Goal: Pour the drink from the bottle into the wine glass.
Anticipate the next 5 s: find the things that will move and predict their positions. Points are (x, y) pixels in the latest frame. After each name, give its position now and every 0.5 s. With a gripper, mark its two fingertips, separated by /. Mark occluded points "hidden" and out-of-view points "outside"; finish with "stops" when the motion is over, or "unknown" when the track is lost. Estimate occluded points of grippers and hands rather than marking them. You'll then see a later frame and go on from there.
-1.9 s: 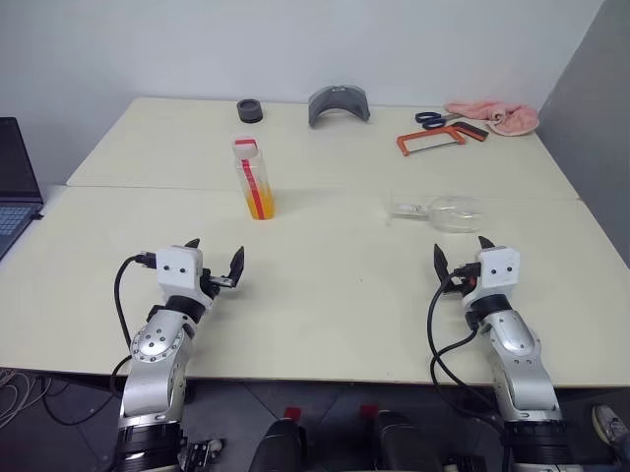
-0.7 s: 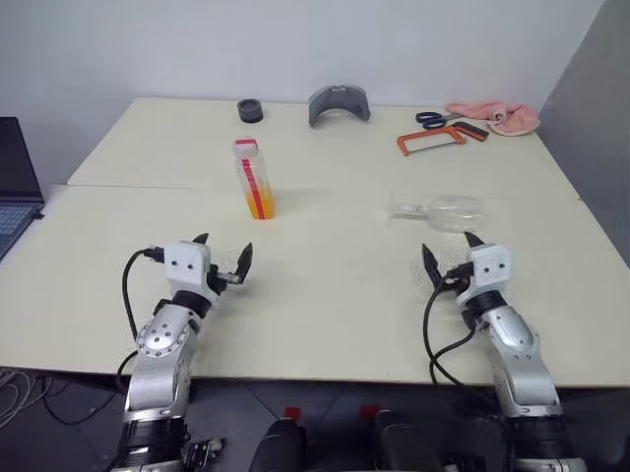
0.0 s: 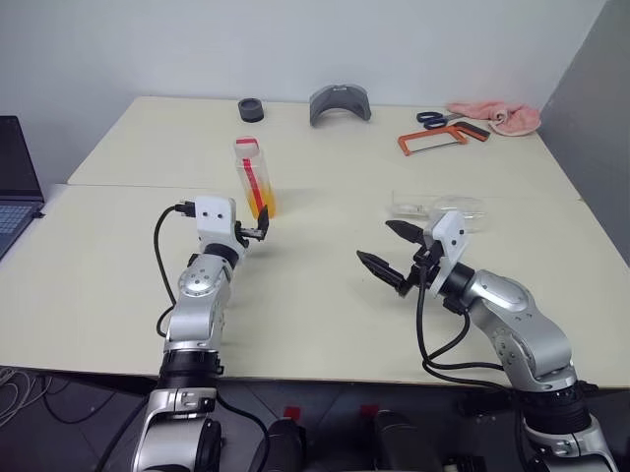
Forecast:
clear bottle with orange drink: (255, 182) (255, 182) (255, 182) (255, 182) (256, 181) (258, 185) (259, 194) (260, 203) (261, 203) (272, 209) (310, 228)
bottle cap with red stripe: (245, 147) (245, 147) (245, 147) (245, 147) (247, 146) (250, 150) (251, 159) (251, 167) (254, 167) (264, 174) (306, 194)
left gripper: (223, 201)/(266, 205) (229, 181)/(271, 186) (232, 164)/(274, 168) (234, 157)/(274, 161) (240, 159)/(269, 161) (243, 164)/(270, 166) (242, 172)/(276, 174) (240, 179)/(282, 182) (245, 178)/(277, 179) (259, 181)/(287, 185) (312, 201)/(332, 213)
right gripper: (356, 251)/(385, 222) (350, 252)/(378, 222) (346, 251)/(373, 219) (343, 249)/(371, 218) (343, 249)/(370, 218) (342, 250)/(370, 219) (341, 252)/(369, 220) (341, 254)/(368, 221) (341, 254)/(368, 221) (345, 253)/(373, 219) (351, 247)/(379, 211)

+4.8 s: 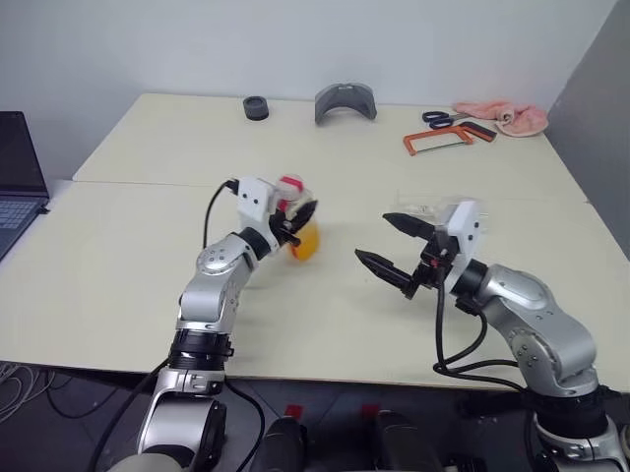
clear bottle with orange drink: (297, 221) (330, 238) (363, 256) (360, 259) (356, 261) (355, 254) (354, 259) (351, 264) (348, 255) stops
bottle cap with red stripe: (290, 187) (328, 205) (366, 222) (364, 226) (363, 227) (360, 220) (361, 227) (359, 233) (355, 223) stops
left gripper: (294, 191)/(318, 201) (339, 216)/(353, 231) (384, 242)/(388, 261) (381, 242)/(385, 261) (381, 243)/(385, 262) (377, 236)/(383, 254) (377, 243)/(382, 262) (376, 248)/(379, 267) (371, 238)/(376, 256) stops
right gripper: (354, 250)/(382, 214) (346, 242)/(375, 206) (339, 234)/(368, 199) (342, 232)/(355, 209) (354, 239)/(363, 207) (346, 225)/(365, 199) (339, 233)/(354, 211) (348, 245)/(361, 213) (343, 229)/(373, 198) (332, 218)/(369, 196) (329, 216)/(357, 197)

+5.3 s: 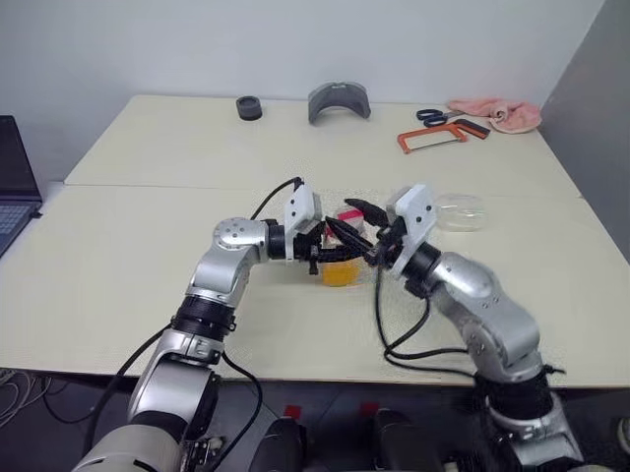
bottle cap with red stripe: (349, 218) (350, 220) (350, 221) (351, 218) (347, 211) stops
right gripper: (325, 217)/(344, 200) (325, 221)/(348, 194) (326, 224)/(353, 188) (336, 225)/(364, 190) (346, 241)/(371, 205) (333, 217)/(361, 183) (328, 210)/(357, 179) (335, 215)/(363, 183) (338, 217)/(366, 185) (340, 218)/(368, 186) (343, 219)/(371, 187)

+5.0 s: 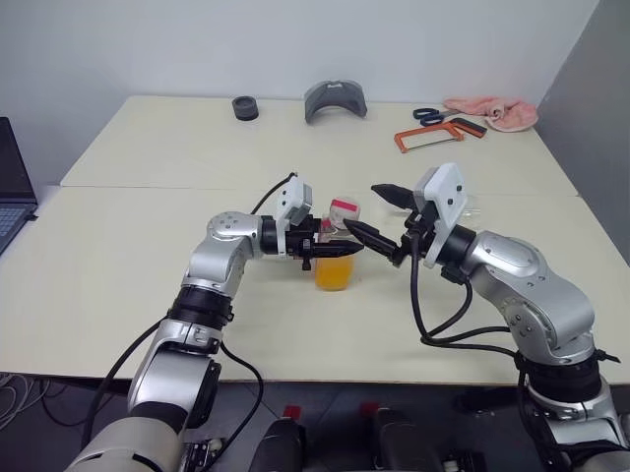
clear bottle with orange drink: (337, 249) (336, 250) (337, 248) (339, 244) (341, 244) (343, 245) (345, 245) (342, 244) (322, 225) (283, 192) (230, 190)
bottle cap with red stripe: (345, 209) (344, 211) (345, 211) (345, 208) (348, 208) (350, 208) (352, 206) (385, 222) (454, 263) (476, 297) hidden
left gripper: (359, 229)/(364, 247) (358, 231)/(363, 249) (359, 229)/(364, 246) (361, 225)/(366, 242) (363, 226)/(369, 242) (365, 226)/(371, 243) (366, 228)/(373, 245) (362, 226)/(369, 243) (334, 204)/(347, 219) (282, 167)/(306, 177) (221, 161)/(248, 167)
right gripper: (343, 219)/(371, 187) (348, 222)/(375, 190) (349, 226)/(376, 195) (355, 242)/(376, 204) (345, 233)/(367, 199) (335, 224)/(357, 194) (334, 213)/(351, 191) (367, 227)/(385, 206) (436, 262)/(463, 244) (449, 287)/(480, 258) (333, 252)/(360, 220)

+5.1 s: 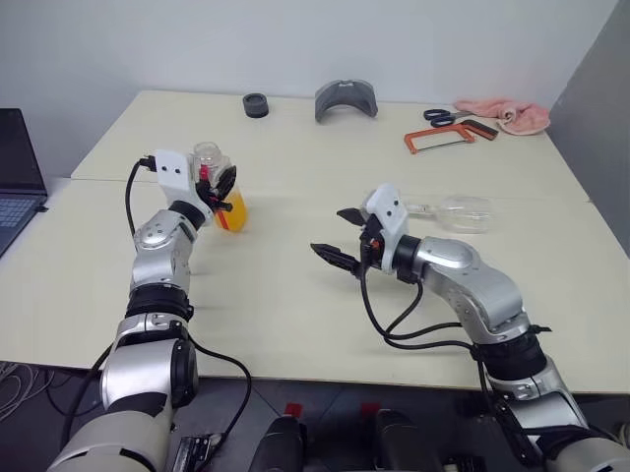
clear bottle with orange drink: (219, 190) (220, 195) (219, 195) (218, 196) (219, 196) (206, 199) (202, 200) (205, 200) stops
clear wine glass: (447, 213) (441, 212) (438, 211) (437, 212) (436, 212) (425, 208) (420, 205) (411, 191) (369, 195) (318, 203) (315, 203)
left gripper: (209, 160)/(236, 165) (206, 163)/(251, 173) (203, 192)/(246, 201) (211, 221)/(249, 232) (271, 251)/(293, 279) (289, 254)/(306, 289) (289, 258)/(304, 293) (290, 259)/(306, 295) (281, 255)/(300, 288) (249, 237)/(279, 264) (244, 217)/(275, 247)
right gripper: (310, 245)/(336, 212) (303, 245)/(330, 213) (315, 266)/(341, 236) (342, 273)/(367, 253) (394, 221)/(411, 227) (395, 195)/(408, 202) (388, 192)/(402, 197) (383, 199)/(396, 192) (355, 217)/(364, 214) (308, 227)/(316, 222) (303, 236)/(321, 222)

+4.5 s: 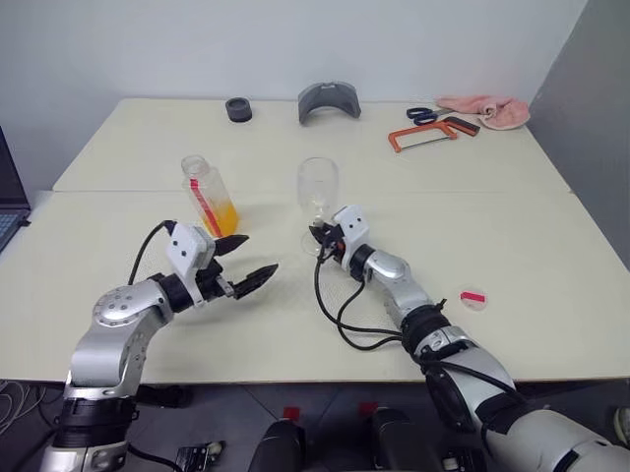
clear bottle with orange drink: (211, 198) (209, 198) (208, 199) (208, 199) (213, 197) (219, 196) (219, 196) (219, 195) (228, 187) (262, 161) (274, 152)
left gripper: (249, 237)/(279, 264) (244, 217)/(275, 247) (240, 200)/(273, 233) (239, 199)/(273, 230) (213, 224)/(252, 244) (191, 219)/(233, 229) (189, 200)/(232, 209) (197, 187)/(238, 194) (215, 180)/(242, 187) (253, 148)/(277, 165) (274, 133)/(289, 157)
right gripper: (308, 227)/(316, 222) (303, 236)/(321, 222) (301, 244)/(328, 222) (316, 257)/(341, 232) (336, 290)/(354, 253) (328, 286)/(346, 245) (320, 275)/(342, 236) (320, 273)/(342, 233) (319, 266)/(342, 225) (333, 235)/(361, 200) (352, 214)/(379, 180)

